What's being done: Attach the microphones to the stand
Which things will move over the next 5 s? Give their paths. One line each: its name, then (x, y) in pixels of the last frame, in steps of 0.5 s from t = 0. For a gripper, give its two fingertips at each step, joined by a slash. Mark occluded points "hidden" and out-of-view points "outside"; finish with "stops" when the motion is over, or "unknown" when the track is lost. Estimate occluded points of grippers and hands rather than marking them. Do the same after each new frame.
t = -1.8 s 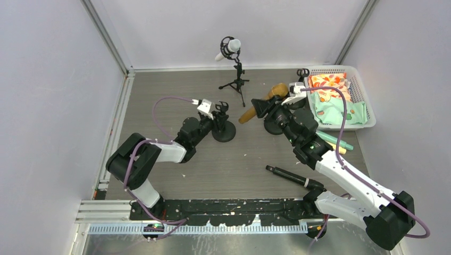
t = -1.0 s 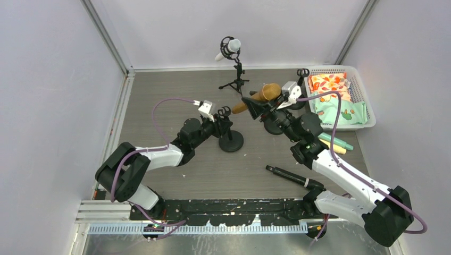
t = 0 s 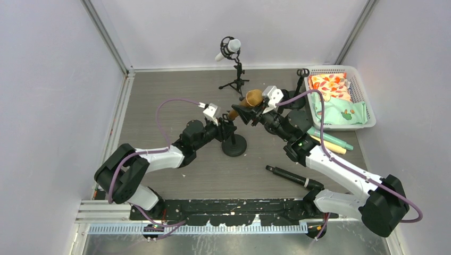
brown microphone: (246, 103) (245, 106) (247, 108) (250, 107) (251, 106) (250, 103) (246, 104) (242, 104) (240, 106) (242, 110) (243, 113)
robot's right gripper: (233, 105)/(239, 98) (232, 107)/(238, 100) (235, 108)/(241, 101) (237, 106)/(243, 100) (238, 105)/(245, 99) (237, 103)/(244, 99) (233, 104)/(241, 101) (229, 107)/(237, 104) (225, 109)/(232, 106) (233, 127)/(247, 118) (244, 126)/(260, 116)

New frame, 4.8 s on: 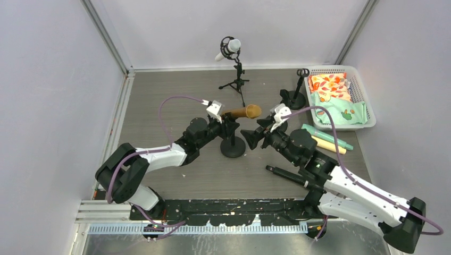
brown microphone: (243, 113) (243, 114) (244, 116) (242, 116) (240, 115) (238, 114) (236, 115) (234, 116) (230, 113) (219, 100) (203, 72)
black round-base stand with ring clip: (232, 138) (230, 138) (228, 138) (228, 138) (228, 138) (228, 138) (228, 138) (228, 139) (225, 136) (217, 123) (206, 96)
robot's left gripper: (234, 120)/(238, 122) (232, 121)/(236, 124) (232, 122)/(236, 124) (232, 122)/(236, 125) (232, 122)/(236, 125) (232, 122)/(236, 124) (231, 122)/(235, 124) (233, 123)/(236, 125) (231, 124)/(235, 127) (217, 106)/(221, 107) (201, 76)/(206, 77)
robot's right gripper: (242, 130)/(256, 120) (246, 117)/(265, 110) (241, 120)/(256, 115) (240, 120)/(252, 117) (240, 120)/(249, 116) (235, 119)/(245, 116) (231, 118)/(240, 115) (231, 119)/(242, 115) (241, 108)/(256, 98) (249, 116)/(264, 106) (253, 117)/(268, 108)

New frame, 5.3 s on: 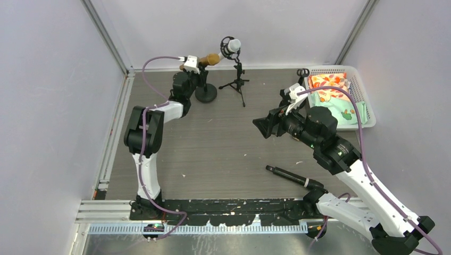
black round-base stand with spring clip: (278, 117) (278, 117) (278, 117) (278, 117) (278, 117) (278, 117) (277, 118) (274, 119) (254, 124) (249, 126) (247, 127)
robot's left gripper: (203, 69)/(207, 70) (205, 66)/(209, 67) (200, 65)/(214, 68) (189, 72)/(207, 73) (186, 96)/(205, 93) (188, 113)/(206, 110) (189, 112)/(207, 109) (190, 114)/(208, 112) (209, 117)/(227, 125) (230, 123)/(248, 136) (238, 113)/(255, 119)
robot's right gripper: (254, 120)/(269, 111) (254, 123)/(269, 114) (253, 122)/(269, 114) (259, 107)/(279, 103) (280, 85)/(303, 87) (276, 95)/(295, 90) (277, 96)/(286, 93) (280, 95)/(283, 95) (259, 98)/(262, 99) (250, 103)/(253, 104) (248, 104)/(252, 106)

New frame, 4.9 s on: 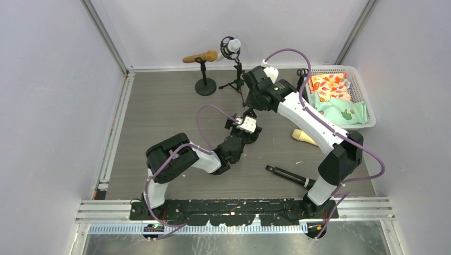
black round-base stand with spring clip: (247, 127) (242, 129) (234, 131) (224, 130) (221, 128) stops
robot's left gripper: (237, 113)/(255, 120) (243, 114)/(248, 115) (232, 119)/(236, 121) (234, 119)/(235, 122) (233, 118)/(234, 123) (224, 113)/(232, 130) (213, 116)/(226, 128) (213, 125)/(229, 135) (203, 125)/(221, 134) stops
robot's right gripper: (248, 104)/(252, 105) (247, 104)/(252, 106) (251, 86)/(265, 90) (262, 101)/(278, 103) (264, 102)/(280, 103) (269, 101)/(286, 103) (284, 104)/(300, 111) (286, 130)/(301, 122) (299, 142)/(312, 131) (300, 144)/(311, 135) (301, 141)/(307, 136)

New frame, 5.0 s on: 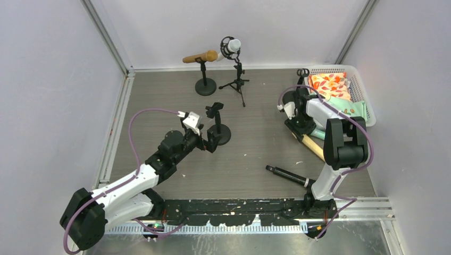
cream microphone: (311, 144) (291, 137) (286, 138) (283, 137) (280, 136) (276, 94) (255, 95) (243, 92) (234, 86) (231, 84) (231, 82)
robot's left gripper: (204, 125)/(221, 135) (201, 126)/(219, 135) (195, 127)/(214, 133) (194, 126)/(214, 132) (187, 125)/(208, 129) (183, 113)/(204, 118) (195, 110)/(214, 123) (208, 108)/(223, 125) (217, 104)/(230, 120) (223, 107)/(227, 113) (224, 106)/(228, 111)
robot's right gripper: (300, 141)/(307, 136) (278, 132)/(284, 127) (268, 135)/(277, 128) (275, 139)/(283, 133) (274, 134)/(279, 130) (271, 91)/(278, 89) (251, 91)/(257, 89) (238, 90)/(244, 86) (226, 82)/(230, 77) (223, 86)/(227, 81) (219, 91)/(225, 84)

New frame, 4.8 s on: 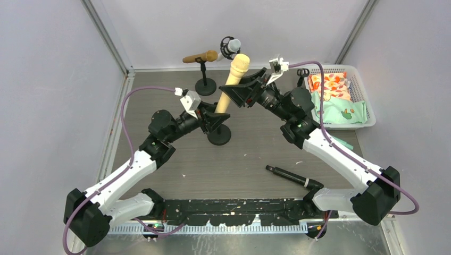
cream microphone: (232, 84) (230, 78) (230, 76) (232, 83) (234, 91) (232, 98) (229, 96) (226, 95) (224, 97) (219, 100) (215, 101)
robot's left gripper: (224, 107)/(228, 113) (224, 105)/(228, 110) (224, 104)/(229, 109) (218, 103)/(230, 117) (203, 109)/(218, 122) (199, 103)/(212, 118) (207, 95)/(217, 112) (211, 101)/(218, 115) (213, 106)/(215, 109) (212, 105)/(214, 110) (211, 102)/(215, 112)
robot's right gripper: (222, 87)/(227, 81) (213, 104)/(218, 98) (212, 101)/(216, 96) (216, 99)/(221, 95) (236, 107)/(242, 101) (242, 114)/(246, 107) (240, 109)/(244, 102) (237, 107)/(241, 100) (236, 109)/(239, 102) (227, 111)/(229, 104) (226, 110)/(229, 103)

